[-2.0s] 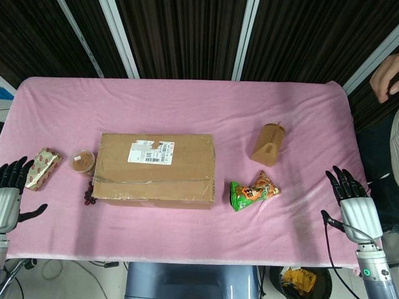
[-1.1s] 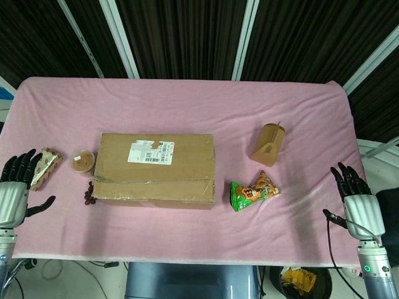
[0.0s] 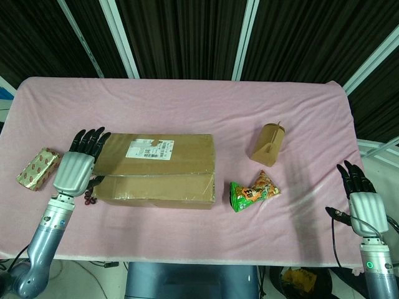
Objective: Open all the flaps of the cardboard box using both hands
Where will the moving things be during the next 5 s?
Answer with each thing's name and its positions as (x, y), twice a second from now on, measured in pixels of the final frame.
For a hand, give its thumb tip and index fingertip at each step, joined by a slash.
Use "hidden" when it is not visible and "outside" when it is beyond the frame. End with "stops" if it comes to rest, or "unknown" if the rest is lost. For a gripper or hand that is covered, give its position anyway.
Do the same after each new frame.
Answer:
large cardboard box: (155, 171) (155, 169) (156, 161) (155, 166) (155, 171) stops
left robot hand: (104, 176)/(110, 133) (105, 130)/(108, 92) (98, 109)/(99, 71) (84, 123)/(79, 81) (52, 159)/(38, 117) (35, 178)/(17, 138) (34, 177)/(15, 137) (33, 176)/(13, 136) stops
right robot hand: (326, 208)/(338, 164) (327, 207)/(340, 164) (329, 205)/(344, 162) (324, 191)/(334, 151) (293, 160)/(287, 128) (240, 143)/(227, 116) (201, 148)/(189, 123) (197, 148)/(186, 124) (197, 149)/(187, 125) (194, 149)/(184, 125) (187, 150)/(177, 126)

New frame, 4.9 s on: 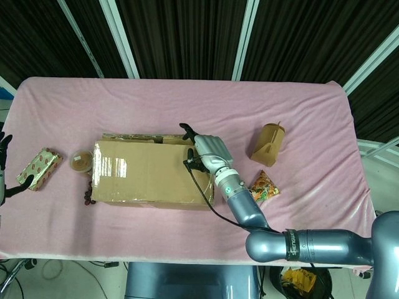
large cardboard box: (153, 171) (148, 174) (146, 175) (145, 176) (147, 184) (148, 188) stops
left robot hand: (32, 175)/(11, 135) (33, 175)/(12, 135) (33, 175)/(12, 135) (34, 176)/(13, 136) (35, 173)/(16, 133) (48, 167)/(42, 125) (82, 160)/(95, 129) (120, 165)/(144, 148) (142, 180)/(163, 168) (140, 184)/(160, 172) (131, 178)/(153, 163)
right robot hand: (190, 149)/(180, 125) (177, 156)/(166, 129) (168, 163)/(160, 130) (162, 182)/(153, 149) (167, 200)/(156, 165) (205, 183)/(197, 144) (271, 167)/(274, 126) (318, 169)/(330, 130) stops

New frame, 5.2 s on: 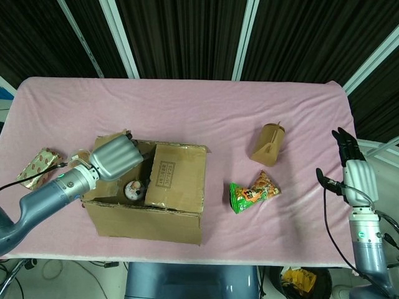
left robot hand: (125, 173)/(148, 156) (94, 169)/(115, 151) (47, 175)/(68, 152) (19, 183)/(32, 149) (26, 186)/(22, 141) (33, 189)/(16, 148) stops
right robot hand: (318, 169)/(332, 131) (315, 169)/(329, 131) (314, 171)/(326, 133) (310, 170)/(319, 132) (284, 171)/(281, 134) (226, 179)/(205, 147) (173, 188)/(151, 164) (155, 191)/(140, 174) (152, 194)/(139, 178) (152, 194)/(137, 177) (158, 191)/(143, 173)

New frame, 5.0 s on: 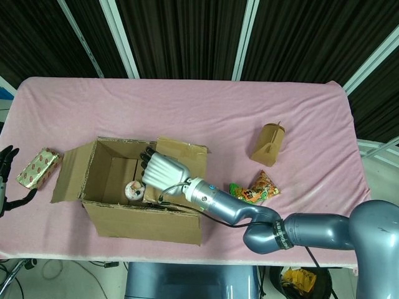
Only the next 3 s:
right robot hand: (158, 191)/(143, 173) (170, 184)/(153, 164) (183, 178)/(167, 155) (191, 181)/(174, 159) (207, 180)/(191, 155) (237, 178)/(223, 149) (259, 178)/(245, 149)

